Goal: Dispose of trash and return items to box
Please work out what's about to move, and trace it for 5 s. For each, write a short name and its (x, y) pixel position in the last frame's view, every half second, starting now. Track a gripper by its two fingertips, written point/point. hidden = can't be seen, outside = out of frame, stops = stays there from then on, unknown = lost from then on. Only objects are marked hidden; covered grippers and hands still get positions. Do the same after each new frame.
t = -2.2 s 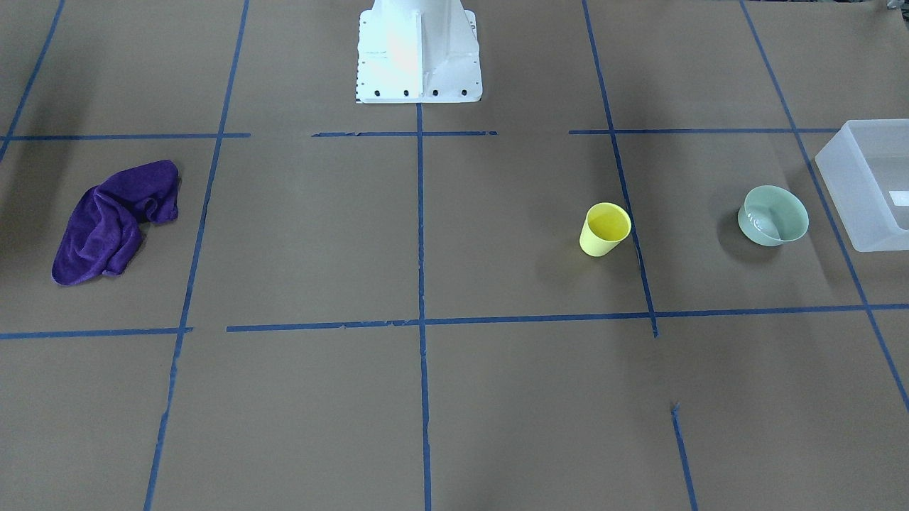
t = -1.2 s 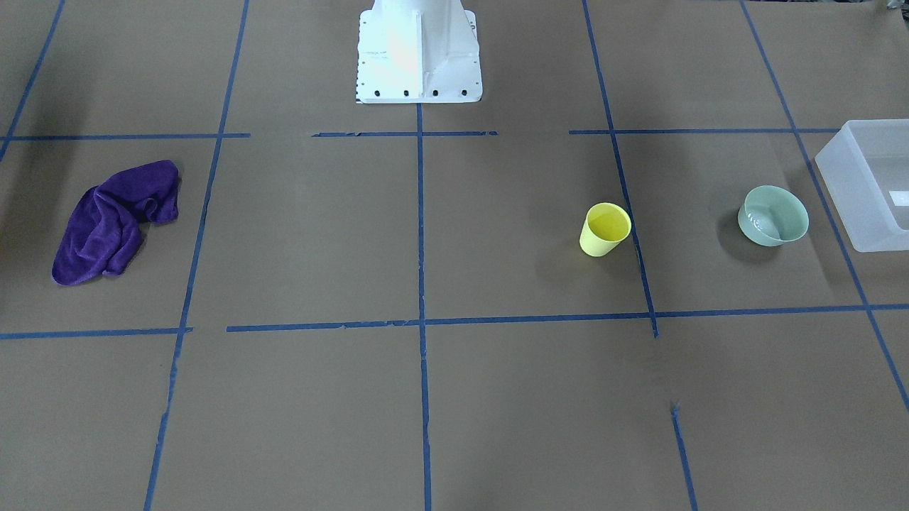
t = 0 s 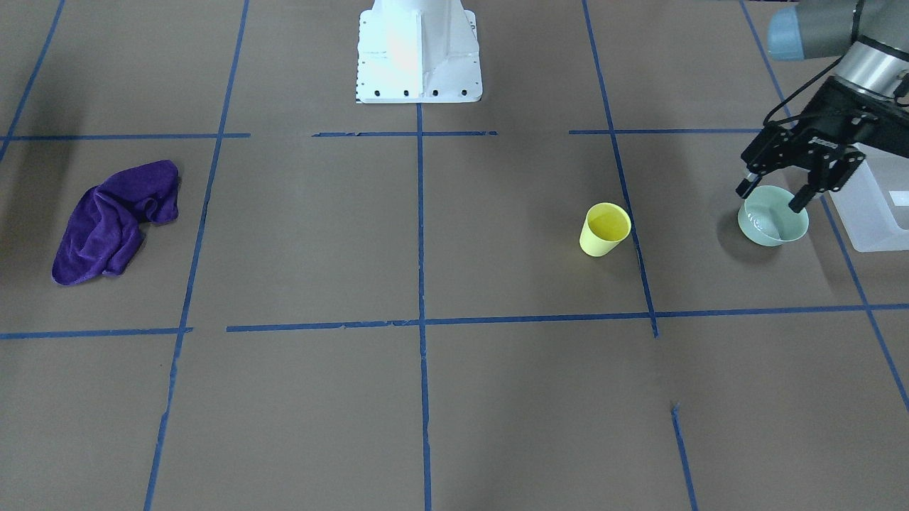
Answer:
yellow cup: (605, 230) (605, 230) (605, 230) (604, 231) (602, 233) (672, 212) (751, 190) (830, 169) (905, 149) (903, 152) (894, 157)
robot's left gripper: (786, 210)/(737, 198) (676, 203)/(653, 206) (648, 205)/(631, 209) (631, 218)/(616, 222) (623, 227)/(618, 228) (653, 211)/(652, 211) (803, 186)/(801, 186) outside outside outside outside

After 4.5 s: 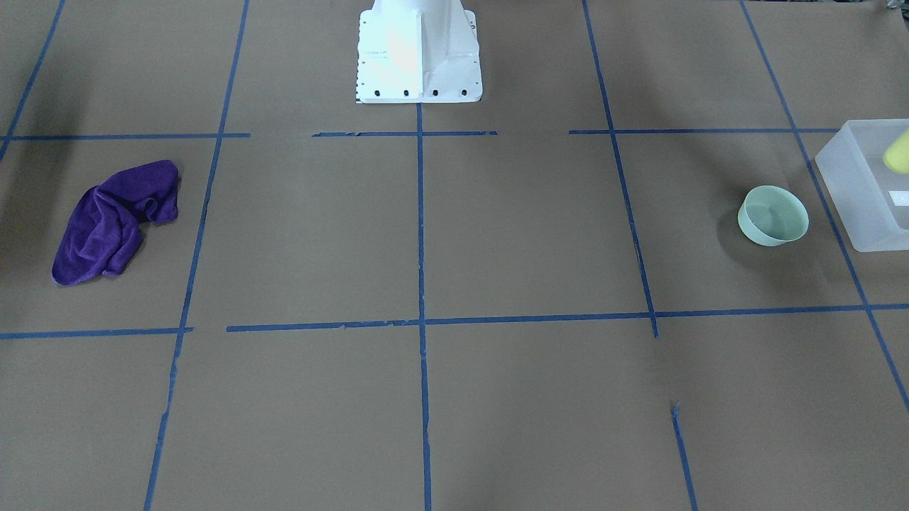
yellow cup: (903, 152) (893, 157) (886, 161) stops
robot's left gripper: outside outside outside/(907, 148) outside outside outside outside outside outside outside outside
robot's right gripper: outside outside outside outside (37, 169)/outside (120, 198)/(66, 212) (123, 200)/(98, 205) (107, 202)/(103, 203) (17, 202)/(15, 203) outside outside

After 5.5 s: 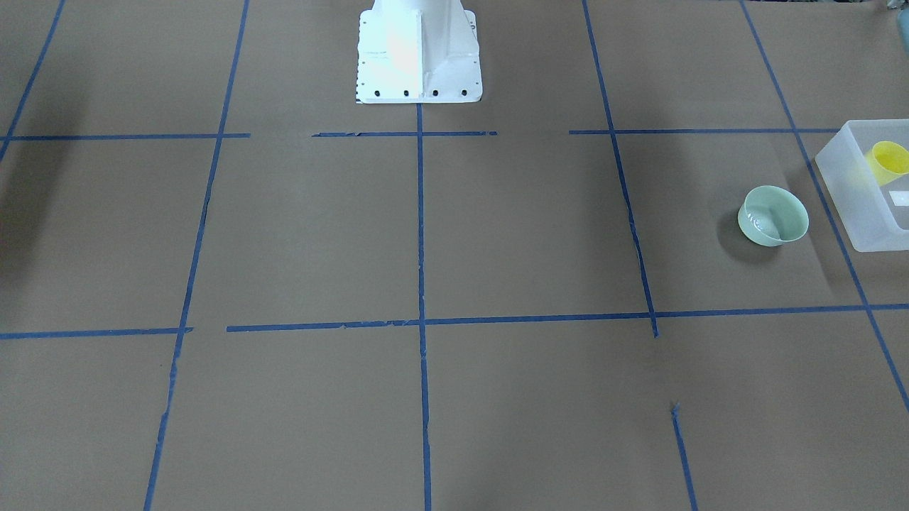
pale green bowl: (773, 216) (773, 216) (773, 216) (771, 216) (767, 219) (762, 222) (773, 195) hidden hidden hidden hidden
robot's left gripper: outside (894, 210)/(835, 200) (829, 213)/(794, 210) (826, 222)/(801, 220) (815, 226)/(791, 225) (796, 226)/(795, 225) (787, 203)/(786, 202) (892, 183)/(891, 183) outside outside outside

